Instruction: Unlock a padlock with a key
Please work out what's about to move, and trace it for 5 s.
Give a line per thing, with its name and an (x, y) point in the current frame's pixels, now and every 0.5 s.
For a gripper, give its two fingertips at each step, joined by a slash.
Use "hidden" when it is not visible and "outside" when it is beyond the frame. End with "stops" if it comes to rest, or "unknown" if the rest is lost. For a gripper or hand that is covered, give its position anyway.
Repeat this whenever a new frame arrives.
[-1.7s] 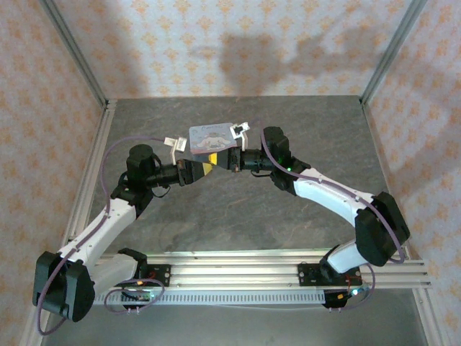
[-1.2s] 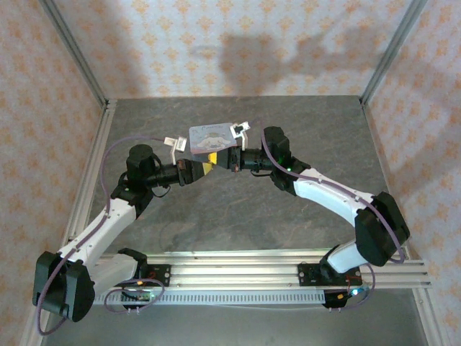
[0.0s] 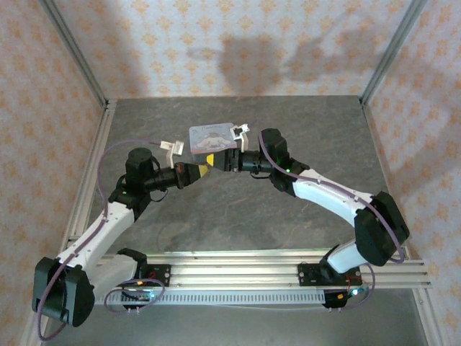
light blue tin box: (213, 143) (213, 143) (213, 143) (217, 146) (223, 151) (226, 153) (227, 151) (227, 150) (228, 149) (225, 153) (223, 156)
small blue padlock: hidden hidden (215, 160) (218, 163) (224, 169) hidden hidden hidden hidden hidden hidden
small metal key: (209, 167) hidden hidden hidden hidden hidden hidden (192, 177) (192, 179) (198, 186) (202, 188)
robot's left gripper: (206, 169)/(206, 169) (185, 154)/(185, 154) (178, 146)/(178, 146) (195, 148)/(195, 148) (197, 153)/(197, 153) (188, 170)/(188, 170) (189, 181)/(189, 181) (191, 182)/(191, 182) (191, 184)/(191, 184) (195, 191)/(195, 191) (202, 196)/(202, 196)
robot's right gripper: (207, 162)/(212, 158) (233, 125)/(246, 126) (229, 138)/(241, 139) (234, 147)/(244, 149) (246, 153)/(261, 154) (215, 180)/(229, 177) (215, 169)/(227, 168) (220, 172)/(231, 171) (223, 171)/(227, 170) (217, 174)/(221, 173) (212, 185)/(215, 184)

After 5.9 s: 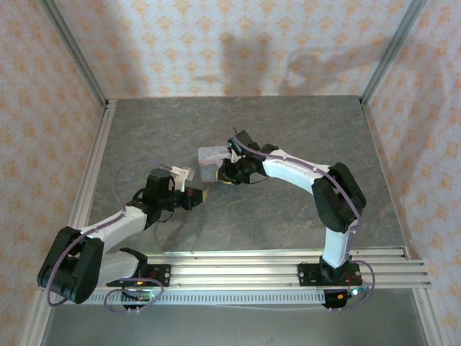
light blue tin box: (220, 163) (231, 164) stops
small blue padlock: (219, 177) (228, 175) stops
small metal key: (208, 190) (216, 190) (220, 184) (225, 183) (227, 184) (228, 184) (229, 184) (229, 183) (228, 182) stops
robot's left gripper: (206, 194)/(206, 194) (214, 193)/(214, 193) (219, 187)/(219, 187) (223, 186)/(223, 186) (225, 187)/(225, 187) (228, 189)/(228, 189) (228, 187)/(228, 187) (228, 186)/(228, 186) (226, 185)/(226, 185) (224, 183)/(224, 183) (223, 187)/(223, 187)
robot's right gripper: (217, 180)/(220, 180) (226, 178)/(229, 178) stops

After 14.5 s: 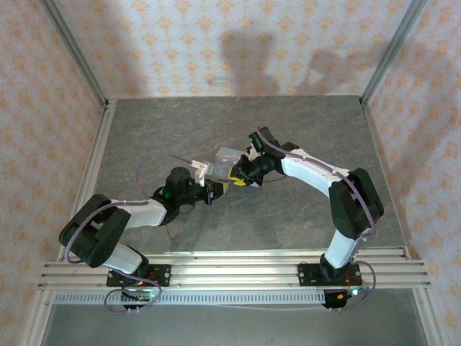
small metal key: (230, 182) (231, 182) (232, 182) (233, 182) (233, 187) (233, 191) (233, 191) (233, 192) (233, 192) (233, 192) hidden
robot's left gripper: (228, 185)/(228, 185) (226, 186)/(226, 186) (229, 181)/(229, 181) (232, 184)/(232, 184) (232, 189)/(232, 189) (231, 193)/(231, 193) (230, 193)/(230, 193) (230, 193)/(231, 193) (231, 193)/(231, 193) (231, 192)/(231, 192) (235, 197)/(235, 197)
robot's right gripper: (228, 180)/(231, 181) (227, 181)/(230, 182) (228, 179)/(231, 180) (230, 180)/(232, 181) (228, 185)/(233, 186) (231, 188)/(241, 192) (227, 188)/(237, 191) (227, 183)/(236, 186) (226, 183)/(234, 186) (230, 184)/(232, 185) (232, 189)/(234, 190)

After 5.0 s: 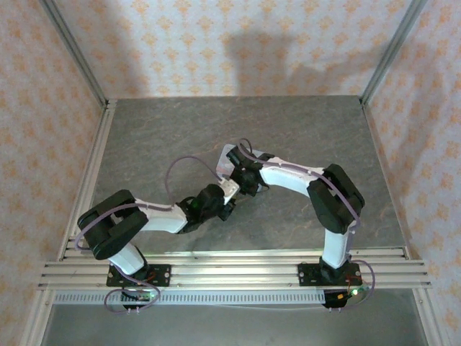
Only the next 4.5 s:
light blue tin box: (242, 166) (243, 167) (242, 166) (240, 165) (239, 164) (243, 161) (244, 159) stops
small metal key: hidden hidden hidden hidden hidden (246, 190) (246, 187) hidden (248, 182) (250, 179)
robot's left gripper: (235, 197)/(235, 197) (231, 193)/(231, 193) (233, 193)/(233, 193) (232, 194)/(232, 194) (230, 196)/(231, 197) (218, 193)/(226, 197) (220, 194)/(227, 197) (219, 193)/(226, 196) (216, 191)/(224, 195) (212, 193)/(220, 197)
robot's right gripper: (232, 189)/(234, 190) (227, 187)/(239, 191) (231, 190)/(241, 193) (232, 190)/(237, 192) (234, 191)/(234, 191) (247, 186)/(248, 186) (248, 183)/(248, 183) (243, 173)/(243, 173) (250, 178)/(250, 178) (253, 174)/(253, 175)

